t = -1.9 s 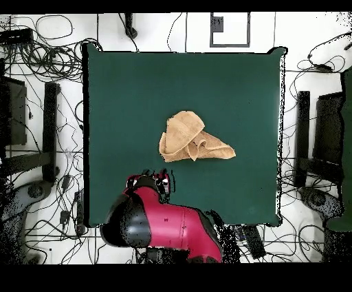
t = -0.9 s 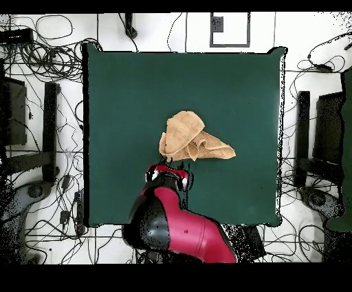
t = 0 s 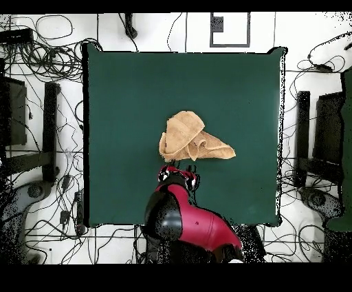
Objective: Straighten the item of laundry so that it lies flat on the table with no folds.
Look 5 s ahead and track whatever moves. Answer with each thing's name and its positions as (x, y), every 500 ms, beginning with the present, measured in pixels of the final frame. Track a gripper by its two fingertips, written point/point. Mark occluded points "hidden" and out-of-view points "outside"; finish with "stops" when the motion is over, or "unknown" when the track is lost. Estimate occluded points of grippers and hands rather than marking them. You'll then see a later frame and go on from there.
gripper: (178, 160)/(189, 164) (164, 162)/(175, 166) (161, 165)/(170, 171) (162, 166)/(171, 172) (157, 158)/(166, 165) (163, 143)/(172, 150) (182, 131)/(190, 138) (200, 125)/(208, 131) (197, 121)/(205, 127) (186, 120)/(195, 125) (179, 120)/(188, 125)

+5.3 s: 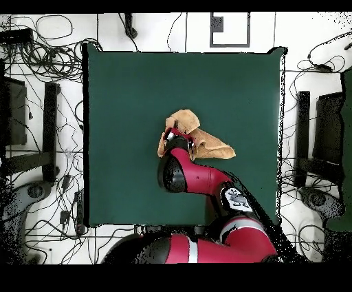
tan towel: (190, 139) (190, 139) (191, 139) (202, 137) (204, 145) (202, 154) (188, 175) (179, 181) (180, 181) (177, 178) (174, 171)
gripper: (179, 122)/(185, 124) (182, 123)/(182, 123) (187, 120)/(187, 120) (212, 124)/(212, 124) (217, 124)/(217, 124) (203, 151)/(203, 151) (184, 179)/(184, 179) (182, 184)/(182, 184) (181, 186)/(181, 186) (180, 173)/(180, 173) (177, 162)/(177, 162)

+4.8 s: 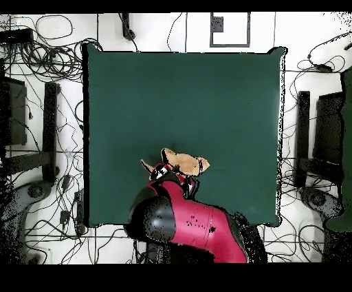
tan towel: (175, 172) (171, 170) (169, 169) (163, 170) (160, 171) (159, 172) (157, 172) (154, 173) (151, 174) stops
gripper: (180, 166)/(180, 166) (172, 162)/(172, 162) (168, 159)/(168, 159) (150, 160)/(150, 160) (144, 157)/(144, 157) (135, 151)/(145, 155) (132, 148)/(143, 153) (124, 145)/(135, 151) (144, 137)/(155, 145) (151, 137)/(161, 145) (157, 139)/(167, 146)

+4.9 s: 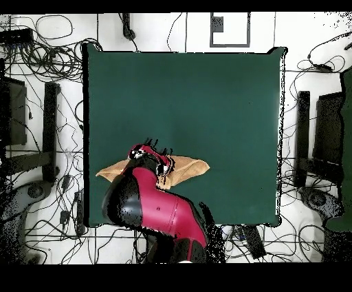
gripper: (154, 139)/(165, 146) (162, 140)/(169, 144) (164, 144)/(165, 145) (159, 146)/(170, 152) (160, 150)/(170, 156) (150, 163)/(159, 169) (145, 182)/(154, 189) (156, 180)/(165, 186) (172, 168)/(181, 175) (170, 166)/(179, 172) (165, 161)/(174, 168)

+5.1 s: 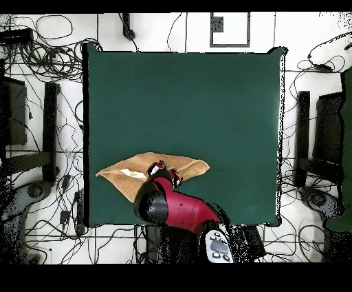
gripper: (163, 161)/(172, 167) (162, 161)/(171, 167) (161, 162)/(170, 168) (159, 164)/(168, 170) (153, 167)/(162, 173) (153, 160)/(163, 165) (153, 158)/(163, 164) (157, 159)/(166, 165) (158, 165)/(167, 171) (155, 174)/(164, 180) (158, 178)/(167, 184)

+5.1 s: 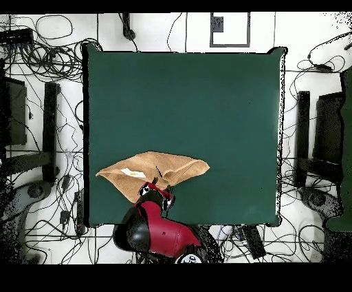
gripper: (159, 178)/(168, 184) (165, 177)/(174, 184) (168, 174)/(176, 180) (163, 163)/(172, 169) (161, 166)/(170, 172) (162, 169)/(171, 175) (158, 171)/(166, 177) (157, 176)/(161, 178) (158, 176)/(158, 176) (163, 163)/(163, 163) (164, 150)/(164, 150)

